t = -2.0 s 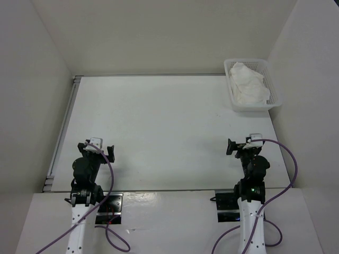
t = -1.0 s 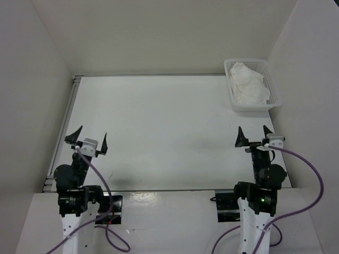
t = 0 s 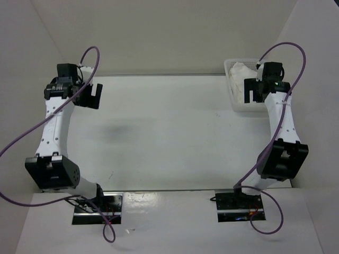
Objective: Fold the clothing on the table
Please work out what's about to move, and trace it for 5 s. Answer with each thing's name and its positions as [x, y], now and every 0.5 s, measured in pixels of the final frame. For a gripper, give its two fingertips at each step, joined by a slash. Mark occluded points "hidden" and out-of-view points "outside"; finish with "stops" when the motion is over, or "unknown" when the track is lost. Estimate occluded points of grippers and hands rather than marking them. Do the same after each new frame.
white pleated skirt: [248, 86] [248, 86] [248, 86] [248, 86] [246, 80] [241, 79] [206, 128] [188, 153] [184, 149] [175, 139] [175, 133]
robot's left gripper: [79, 101]/[99, 105] [74, 110]/[95, 113] [69, 121]/[89, 121] [70, 123]/[89, 123] [70, 123]/[90, 123] [72, 123]/[91, 123] [74, 124]/[93, 125] [73, 127]/[93, 128] [69, 128]/[89, 128] [69, 128]/[89, 128] [83, 125]/[100, 127]
robot's right gripper: [249, 100]/[269, 99] [253, 84]/[270, 86] [240, 85]/[256, 86] [240, 93]/[251, 94] [250, 82]/[250, 82] [220, 44]/[220, 44] [207, 96]/[222, 89] [165, 133]/[173, 120] [167, 136]/[174, 123] [160, 120]/[160, 120] [178, 102]/[191, 93]

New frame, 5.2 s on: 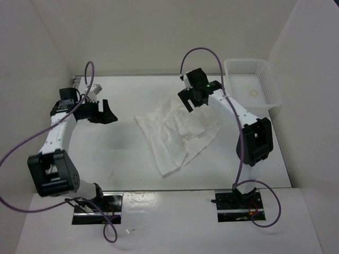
white pleated skirt: [177, 131] [177, 131] [178, 131] [179, 132] [179, 133] [176, 134] [173, 136] [173, 137] [173, 137] [176, 135] [178, 132]
robot's left gripper: [106, 117]/[118, 119] [130, 122]/[136, 120] [134, 114]/[139, 112] [137, 119]/[141, 118] [137, 125]/[137, 125] [134, 131]/[134, 131] [133, 136]/[133, 136] [135, 138]/[135, 138] [135, 139]/[135, 139] [135, 125]/[135, 125] [131, 110]/[141, 112]
robot's right gripper: [191, 107]/[206, 98] [202, 107]/[218, 98] [201, 109]/[216, 100] [201, 109]/[216, 100] [200, 109]/[215, 100] [179, 102]/[190, 94] [166, 91]/[176, 82] [162, 107]/[168, 99] [165, 103]/[165, 103] [184, 90]/[184, 90] [189, 108]/[202, 102]

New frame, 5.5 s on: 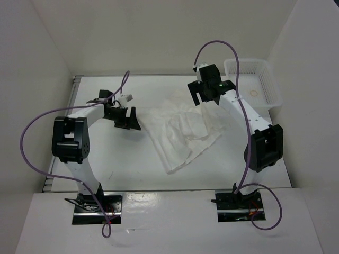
white pleated skirt: [181, 129] [184, 129] [187, 128] [180, 128] [162, 128] stops
robot's left gripper: [131, 128]/[141, 129] [143, 129]/[153, 128] [154, 129]/[157, 129] [143, 127]/[143, 127] [119, 101]/[134, 107] [116, 112]/[127, 111] [108, 106]/[119, 104] [79, 68]/[98, 70] [73, 85]/[84, 82] [72, 106]/[84, 98] [88, 114]/[101, 110]
robot's right gripper: [198, 100]/[214, 93] [197, 102]/[213, 95] [199, 104]/[215, 96] [199, 106]/[215, 97] [197, 107]/[212, 98] [195, 109]/[211, 101] [191, 98]/[206, 90] [220, 79]/[236, 77] [230, 87]/[244, 86] [224, 92]/[238, 91] [218, 99]/[234, 98]

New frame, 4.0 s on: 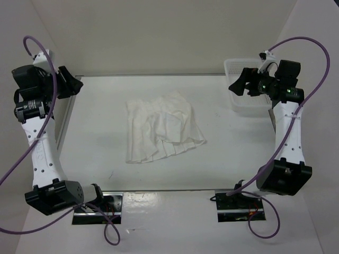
white pleated skirt: [162, 128] [162, 128] [162, 128] [162, 128] [162, 128] [162, 128] [162, 128] [162, 129] [166, 131] [171, 133] [171, 133]
robot's left gripper: [73, 85]/[84, 82] [72, 106]/[84, 98] [88, 114]/[101, 110] [107, 112]/[121, 111] [115, 108]/[126, 107] [120, 106]/[129, 105] [125, 106]/[131, 105] [129, 108]/[130, 108] [138, 109]/[139, 109] stops
robot's right gripper: [230, 87]/[244, 86] [224, 92]/[238, 91] [218, 99]/[234, 98] [208, 103]/[223, 99] [195, 99]/[209, 94] [194, 100]/[208, 96] [192, 97]/[204, 93] [182, 100]/[193, 96] [178, 98]/[187, 94] [192, 97]/[201, 95] [184, 99]/[193, 97]

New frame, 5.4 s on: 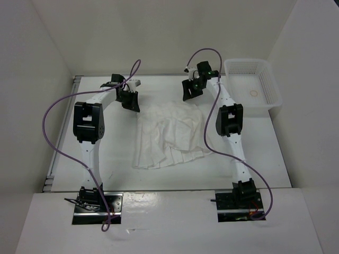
white pleated skirt: [171, 133] [171, 133] [169, 133] [164, 109] [161, 80] [161, 86] [161, 91] [161, 91] [166, 115] [166, 139] [165, 130]
robot's left gripper: [138, 111]/[139, 111] [138, 111]/[139, 111] [137, 111]/[138, 111] [133, 87]/[133, 87] [117, 50]/[117, 50] [118, 80]/[118, 80] [124, 76]/[124, 76] [119, 66]/[119, 66] [117, 99]/[117, 99] [132, 103]/[132, 103] [136, 96]/[141, 99]
robot's right gripper: [183, 100]/[190, 98] [186, 100]/[188, 99] [188, 100]/[188, 100] [189, 84]/[189, 84] [198, 55]/[198, 55] [205, 69]/[205, 69] [194, 65]/[194, 65] [197, 59]/[197, 59] [205, 83]/[205, 83] [192, 95]/[192, 95] [188, 93]/[189, 92]

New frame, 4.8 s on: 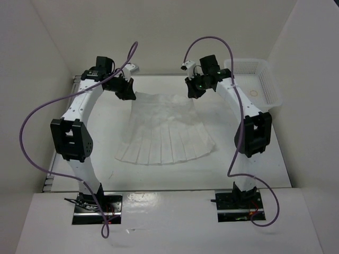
white pleated skirt: [164, 130] [165, 131] [166, 131] [166, 131] [166, 131] [166, 131] [166, 131] [168, 138] [169, 143] [168, 145] [167, 147]
robot's left gripper: [136, 98]/[136, 98] [129, 88]/[141, 93] [125, 98]/[138, 102] [108, 118]/[121, 120] [104, 114]/[116, 112] [78, 118]/[95, 116] [75, 127]/[92, 124] [75, 128]/[92, 124] stops
robot's right gripper: [189, 96]/[189, 96] [186, 80]/[195, 75] [185, 94]/[199, 86] [194, 120]/[207, 111] [174, 101]/[188, 95] [153, 110]/[169, 106] [156, 115]/[171, 111] [157, 120]/[172, 117] [161, 127]/[176, 124] [157, 131]/[173, 128] [157, 131]/[173, 128]

